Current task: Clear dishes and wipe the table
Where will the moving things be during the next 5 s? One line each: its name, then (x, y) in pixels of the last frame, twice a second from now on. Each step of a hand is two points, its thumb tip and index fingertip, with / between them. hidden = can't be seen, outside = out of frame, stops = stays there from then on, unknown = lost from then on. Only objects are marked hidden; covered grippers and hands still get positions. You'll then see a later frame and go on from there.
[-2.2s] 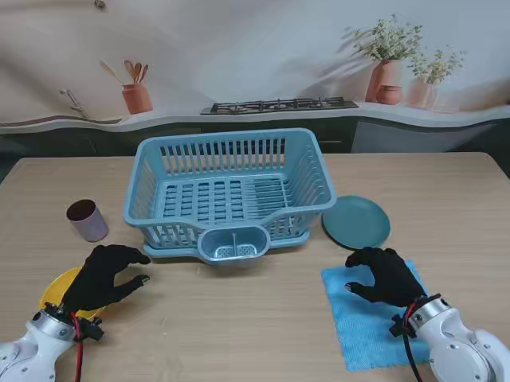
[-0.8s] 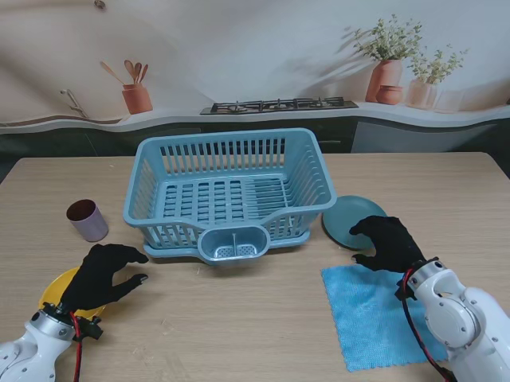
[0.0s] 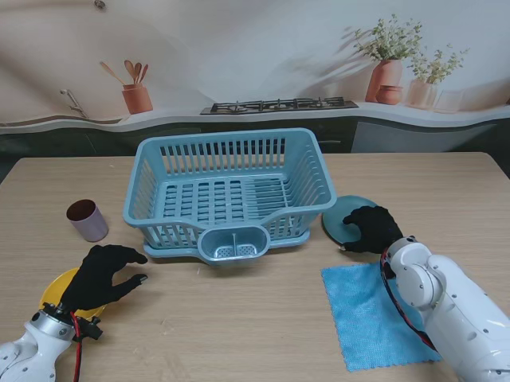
teal plate: (356, 223) (356, 223) (355, 221) (356, 217) (361, 211) (369, 206) (376, 198) (382, 180) (370, 159) (345, 137) (314, 131)
right black-gloved robot hand: (342, 247)/(344, 221) (341, 249)/(344, 221) (346, 250)/(343, 221) (350, 244)/(343, 220) (361, 232)/(351, 214) (367, 221)/(362, 200) (375, 215)/(372, 192) (382, 196)/(379, 174) (377, 172)/(373, 152) (360, 147)/(352, 128) (333, 138)/(323, 118)

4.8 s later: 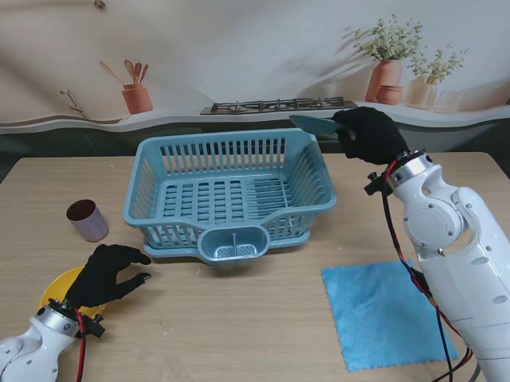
teal plate: (325, 128) (293, 135) (273, 161) (263, 181) (264, 187) (262, 196) (259, 202) (257, 205) (264, 209) (268, 212) (269, 213)
right black-gloved robot hand: (344, 137)/(334, 117) (313, 141)/(304, 121) (293, 163)/(282, 143) (277, 178)/(268, 161) (268, 182)/(263, 164) (262, 189)/(257, 171) (258, 194)/(253, 177) (262, 198)/(256, 181) (267, 201)/(264, 186) (274, 197)/(269, 188) (282, 193)/(275, 185)

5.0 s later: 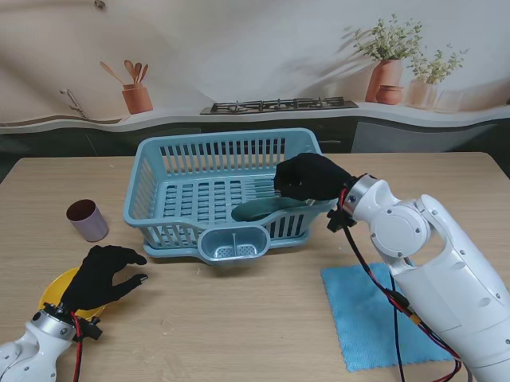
left black-gloved robot hand: (147, 277)/(146, 262) (146, 278)/(145, 263) (146, 278)/(145, 263) (146, 278)/(145, 263) (145, 276)/(143, 262) (131, 281)/(126, 263) (120, 284)/(110, 263) (116, 290)/(96, 267) (116, 297)/(87, 274) (121, 302)/(91, 282) (116, 306)/(93, 288)
right black-gloved robot hand: (282, 193)/(275, 185) (296, 177)/(294, 170) (331, 173)/(330, 164) (351, 196)/(350, 187) (349, 222)/(349, 211) (350, 227)/(350, 216) (349, 231)/(350, 220) stops

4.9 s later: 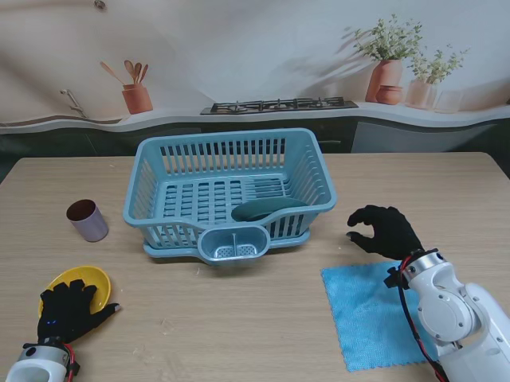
yellow bowl: (75, 298) (67, 290) (73, 280) (74, 267) (75, 245) (71, 217) (73, 182) (100, 148) (143, 134) (171, 142) (199, 149)
left black-gloved robot hand: (120, 307)/(94, 288) (101, 303)/(91, 287) (107, 288)/(98, 275) (111, 273)/(100, 260) (111, 255)/(98, 240) (105, 231)/(90, 215) (107, 198)/(92, 180) (128, 166)/(114, 144) (169, 148)/(158, 125) (196, 153)/(189, 131) (224, 158)/(219, 137)

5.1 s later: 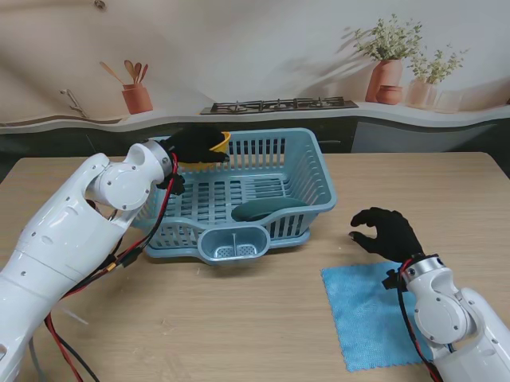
yellow bowl: (202, 150) (210, 158) (218, 165) (222, 169) (226, 177) (230, 181) (234, 183) (237, 185) (243, 189) stops
left black-gloved robot hand: (228, 158)/(223, 138) (236, 165)/(232, 146) (243, 173)/(241, 154) (248, 175)/(245, 158) (251, 184)/(249, 166) (255, 188)/(252, 171) (257, 191)/(254, 175) (260, 194)/(255, 179) (267, 192)/(257, 189) (266, 185)/(259, 180) (265, 179)/(260, 171)

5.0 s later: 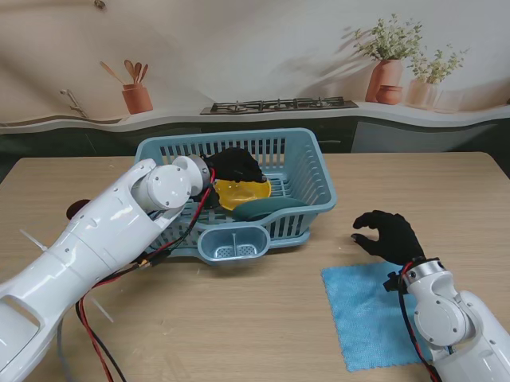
left black-gloved robot hand: (265, 179)/(260, 171) (239, 168)/(241, 160) (193, 147)/(210, 149) (160, 148)/(172, 145) (131, 152)/(144, 145) (115, 175)/(125, 160) (105, 199)/(110, 181) (103, 220)/(100, 201) (102, 230)/(96, 208) (99, 233)/(91, 208) (96, 236)/(86, 208)
right black-gloved robot hand: (352, 236)/(354, 226) (352, 236)/(354, 226) (350, 237)/(352, 226) (348, 238)/(350, 229) (348, 240)/(348, 231) (345, 242)/(346, 232) (343, 244)/(345, 234) stops

